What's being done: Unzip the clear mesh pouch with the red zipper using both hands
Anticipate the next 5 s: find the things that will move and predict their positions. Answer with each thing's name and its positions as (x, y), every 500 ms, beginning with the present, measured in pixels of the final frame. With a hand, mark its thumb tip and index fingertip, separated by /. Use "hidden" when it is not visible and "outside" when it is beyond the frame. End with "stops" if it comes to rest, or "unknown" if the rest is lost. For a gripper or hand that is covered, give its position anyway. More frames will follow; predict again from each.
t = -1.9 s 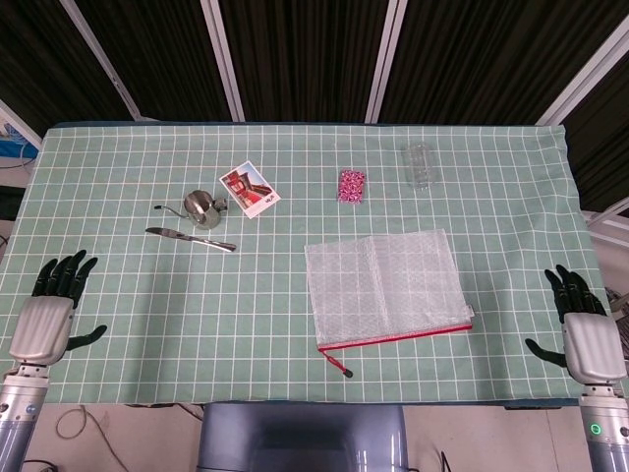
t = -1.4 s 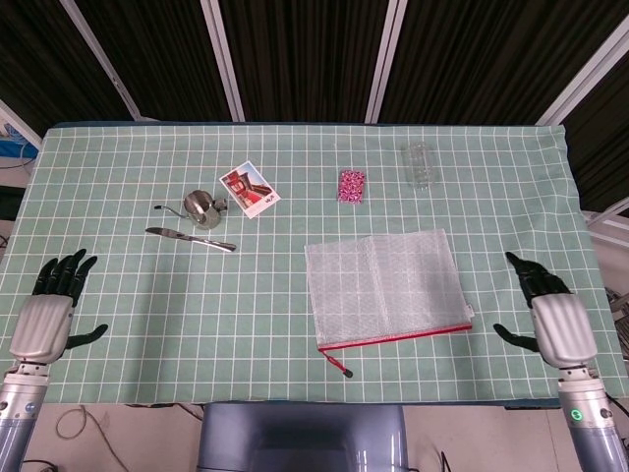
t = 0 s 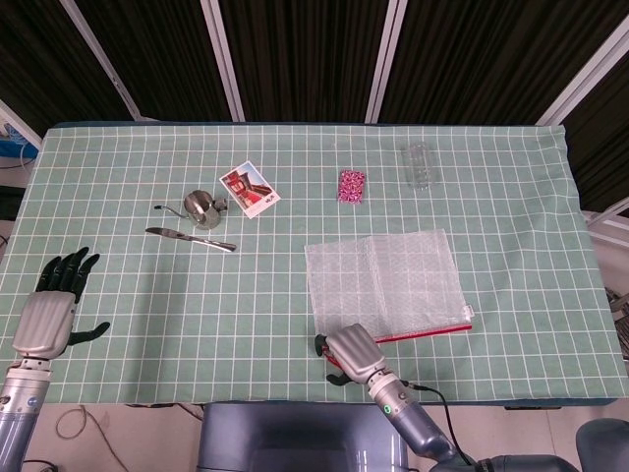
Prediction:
clear mesh pouch with red zipper: (384, 288) (384, 288) (384, 288) (384, 288) (384, 288) (384, 288) (384, 288) (385, 288) (384, 280) (376, 273) (368, 273)
left hand: (109, 324)/(99, 255) (110, 324)/(100, 255) (111, 324)/(101, 255) (111, 324)/(101, 255) (111, 324)/(101, 255) (112, 324)/(102, 255) (112, 323)/(102, 254) (114, 320)/(104, 250) (145, 298)/(147, 234) (216, 276)/(234, 227) (269, 278)/(291, 241)
right hand: (327, 377)/(320, 354) (331, 371)/(327, 355) (336, 368)/(335, 354) (343, 363)/(343, 351) (347, 360)/(347, 353) (348, 358)/(348, 352) (349, 355)/(348, 349) (345, 342)/(344, 336) (330, 309)/(328, 304) (310, 288)/(308, 281) (303, 283)/(301, 276)

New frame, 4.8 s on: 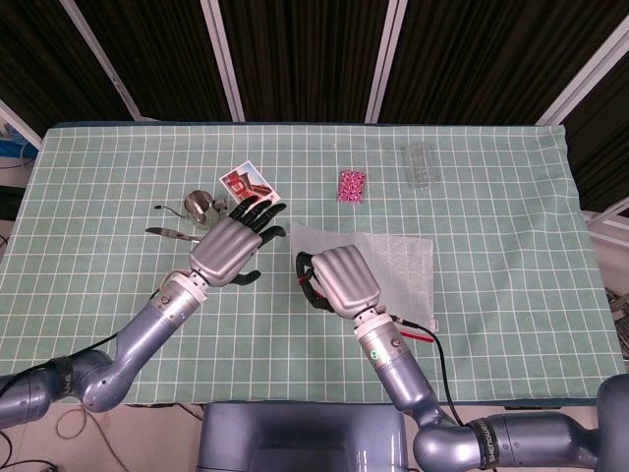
clear mesh pouch with red zipper: (368, 273) (368, 273) (368, 273) (368, 274) (367, 274) (366, 272) (360, 265) (354, 254) (346, 232) (333, 219) (321, 221)
left hand: (259, 272)/(284, 234) (284, 287)/(302, 251) (298, 289)/(311, 258) (302, 288)/(313, 261) (304, 284)/(313, 265) (309, 270)/(314, 261) (314, 253)/(318, 245) (312, 236)/(315, 229) (287, 210)/(289, 203) (247, 193)/(249, 186) (230, 191)/(231, 184)
right hand: (303, 282)/(301, 275) (304, 284)/(302, 277) (306, 285)/(304, 278) (308, 285)/(306, 279) (312, 286)/(310, 278) (326, 283)/(323, 275) (348, 279)/(345, 273) (368, 273)/(367, 266) (407, 255)/(406, 248) (443, 242)/(442, 235) (453, 237)/(453, 230)

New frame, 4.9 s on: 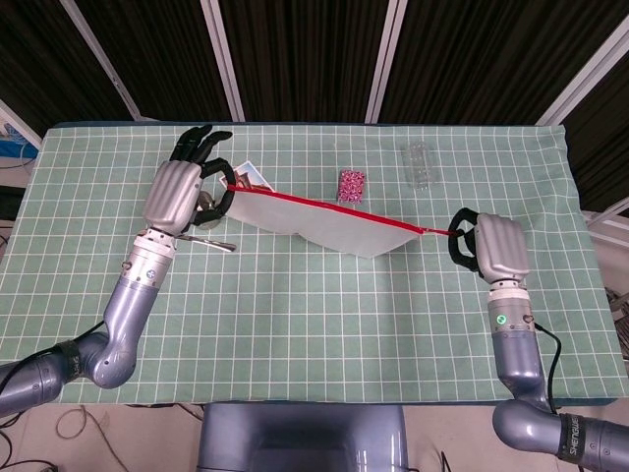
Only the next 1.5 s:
clear mesh pouch with red zipper: (321, 221) (316, 225) (300, 247) (299, 248)
left hand: (231, 191)/(233, 184) (224, 199)/(223, 180) (200, 231)/(198, 169) (146, 265)/(140, 202)
right hand: (452, 237)/(452, 230) (453, 243)/(457, 222) (448, 272)/(467, 196) (470, 293)/(489, 217)

